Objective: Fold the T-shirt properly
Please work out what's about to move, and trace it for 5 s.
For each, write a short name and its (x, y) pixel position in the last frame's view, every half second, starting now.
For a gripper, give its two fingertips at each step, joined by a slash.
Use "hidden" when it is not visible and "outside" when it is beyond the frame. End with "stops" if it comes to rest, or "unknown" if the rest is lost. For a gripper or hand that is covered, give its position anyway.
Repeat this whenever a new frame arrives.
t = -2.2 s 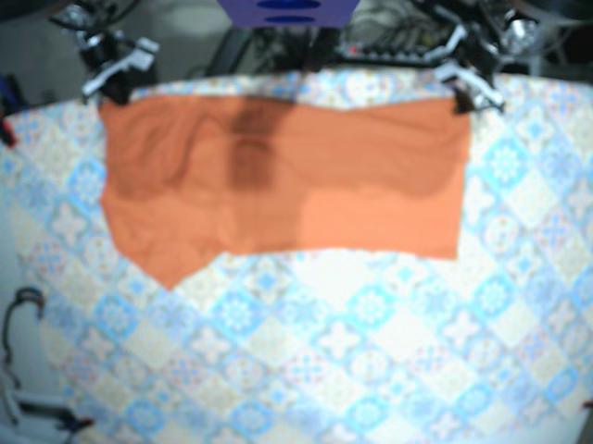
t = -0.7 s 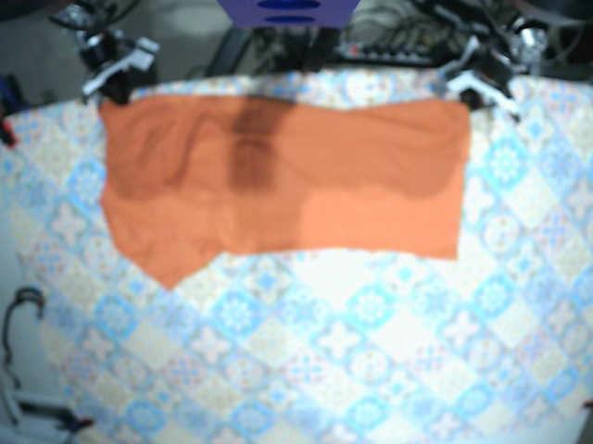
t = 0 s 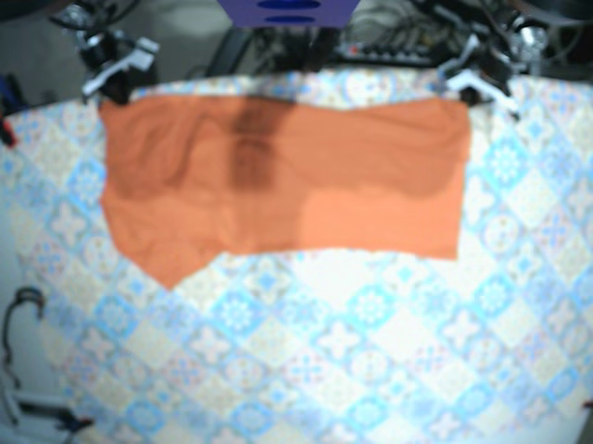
orange T-shirt: (278, 179) (278, 179) (280, 174) (284, 171) (289, 167) stops
robot's left gripper: (482, 106)/(482, 105) (472, 99)/(472, 98) (475, 88)/(475, 88) (482, 83)/(482, 82) (495, 73)/(495, 73) (495, 84)/(488, 64) (485, 85)/(477, 64) (492, 96)/(483, 75) (496, 103)/(487, 82) (522, 147)/(503, 128) (511, 212)/(487, 200)
robot's right gripper: (118, 102)/(118, 102) (122, 101)/(122, 101) (121, 101)/(121, 101) (122, 101)/(121, 101) (122, 101)/(121, 101) (122, 101)/(121, 101) (122, 92)/(122, 92) (116, 90)/(113, 97) (109, 95)/(103, 106) (43, 133)/(31, 144) (71, 256)/(55, 264)

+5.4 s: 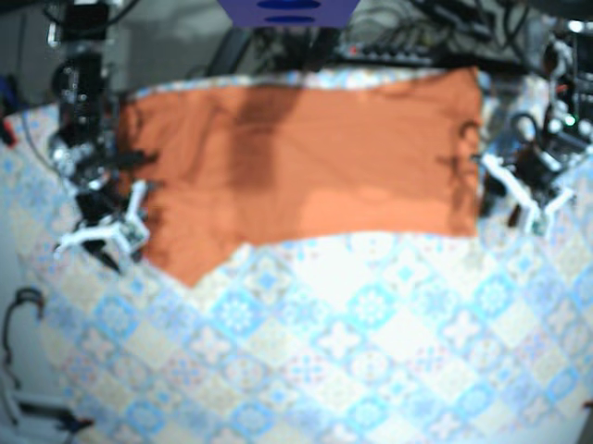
robot's left gripper: (506, 214)/(482, 204) (503, 215)/(485, 217) (507, 219)/(494, 229) (503, 230)/(493, 244) (480, 220)/(468, 233) (477, 224)/(467, 238) (470, 226)/(459, 240) (463, 228)/(453, 240) (454, 228)/(453, 228) stops
robot's right gripper: (130, 252)/(114, 262) (155, 248)/(134, 263) (162, 249)/(138, 265) (163, 245)/(139, 262) (164, 245)/(140, 262) (168, 233)/(144, 249) (167, 233)/(144, 249) (167, 233)/(144, 249) (168, 233)/(144, 249) (185, 253)/(163, 268) (204, 246)/(185, 262)

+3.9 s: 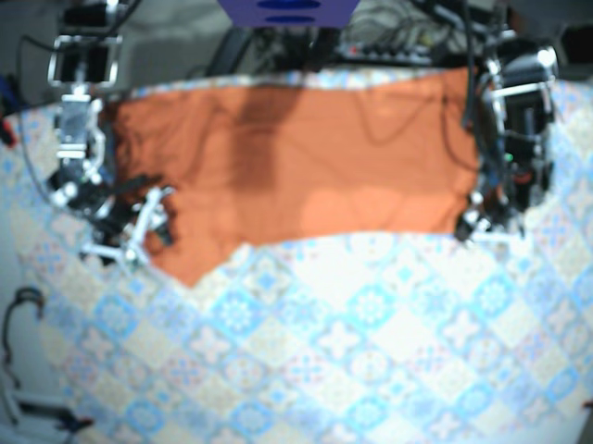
robot's right gripper: (167, 233)/(144, 249) (173, 250)/(151, 264) (209, 242)/(190, 258) (197, 250)/(178, 266) (201, 249)/(182, 266) (179, 250)/(159, 263) (169, 256)/(149, 268) (162, 242)/(142, 253) (170, 237)/(151, 249) (170, 241)/(165, 244) (174, 252)/(173, 252)

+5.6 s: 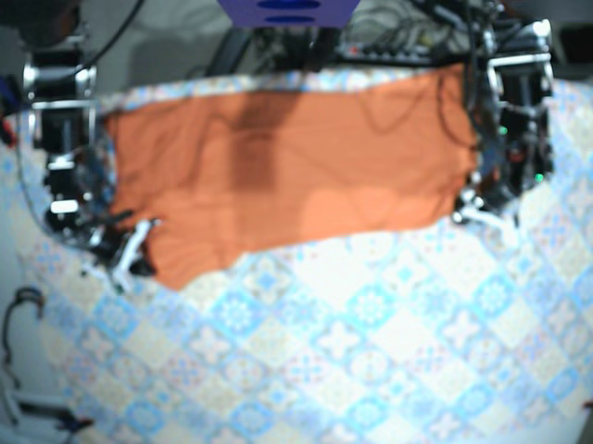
orange T-shirt: (285, 169) (283, 168) (282, 166) (281, 166) (280, 161) (278, 155) (276, 149) (277, 145) (278, 143) stops
robot's left gripper: (454, 209)/(453, 210) (470, 203)/(469, 203) (464, 198)/(463, 198) (455, 203)/(454, 203) (456, 202)/(455, 202) (460, 200)/(459, 200) (469, 188)/(468, 188) (468, 184)/(467, 184) (475, 176)/(474, 175) (474, 170)/(473, 170) (471, 164)/(470, 163)
robot's right gripper: (154, 262)/(153, 262) (140, 249)/(139, 249) (144, 247)/(143, 248) (147, 253)/(146, 253) (131, 239)/(130, 239) (119, 224)/(118, 225) (111, 213)/(110, 213) (114, 196)/(113, 196) (114, 194)/(113, 195) (117, 181)/(116, 181) (116, 173)/(115, 174)

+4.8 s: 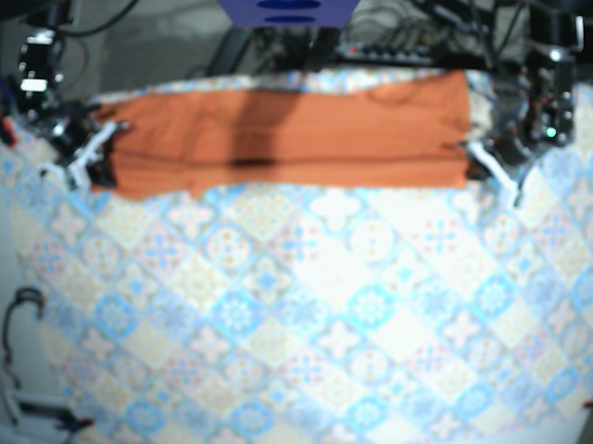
robot's left gripper: (471, 168)/(470, 168) (468, 163)/(467, 163) (468, 163)/(467, 162) (467, 158)/(466, 157) (471, 156)/(470, 156) (470, 156)/(469, 156) (467, 155)/(466, 155) (471, 156)/(465, 154) (481, 159)/(470, 155) (492, 145)/(475, 141) (483, 127)/(461, 128)
robot's right gripper: (117, 175)/(117, 175) (113, 168)/(112, 168) (111, 160)/(110, 160) (113, 157)/(112, 157) (115, 141)/(114, 142) (129, 114)/(128, 115) (138, 127)/(131, 131) (131, 129)/(122, 134) (119, 131)/(99, 140) (79, 167)/(58, 175) (79, 166)/(57, 170)

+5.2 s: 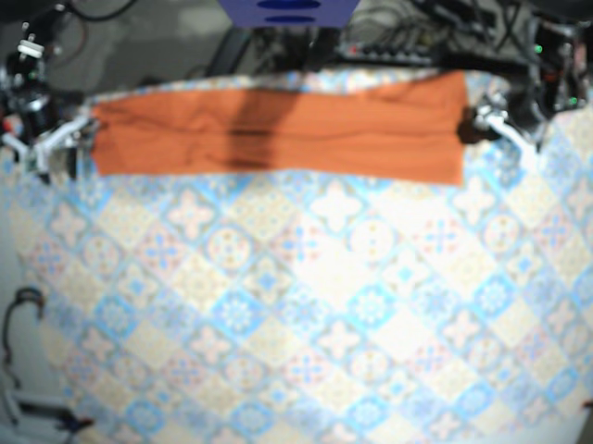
orange T-shirt: (283, 131) (283, 131) (283, 131) (276, 134) (269, 137) (259, 139) (245, 140) (239, 142) (236, 141) stops
robot's left gripper: (483, 126)/(462, 128) (463, 142)/(442, 144) (450, 144)/(430, 147) (438, 137)/(436, 137) (411, 173)/(409, 172) (379, 201)/(377, 199) (334, 181)/(332, 179) (285, 172)/(284, 169) (276, 157)/(273, 143) (300, 211)/(281, 171) (356, 196)/(326, 186)
robot's right gripper: (80, 166)/(58, 170) (80, 166)/(58, 169) (80, 166)/(58, 169) (80, 166)/(58, 169) (83, 164)/(62, 167) (86, 151)/(64, 154) (96, 148)/(73, 151) (102, 137)/(80, 140) stops

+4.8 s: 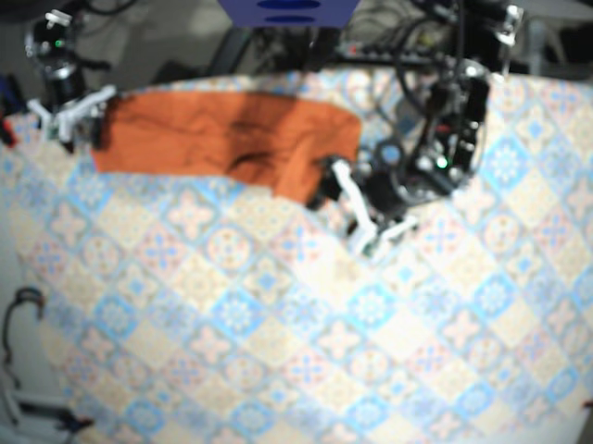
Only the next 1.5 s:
robot's left gripper: (351, 219)/(318, 194) (353, 179)/(328, 179) (350, 205)/(325, 206) (328, 208)/(303, 209)

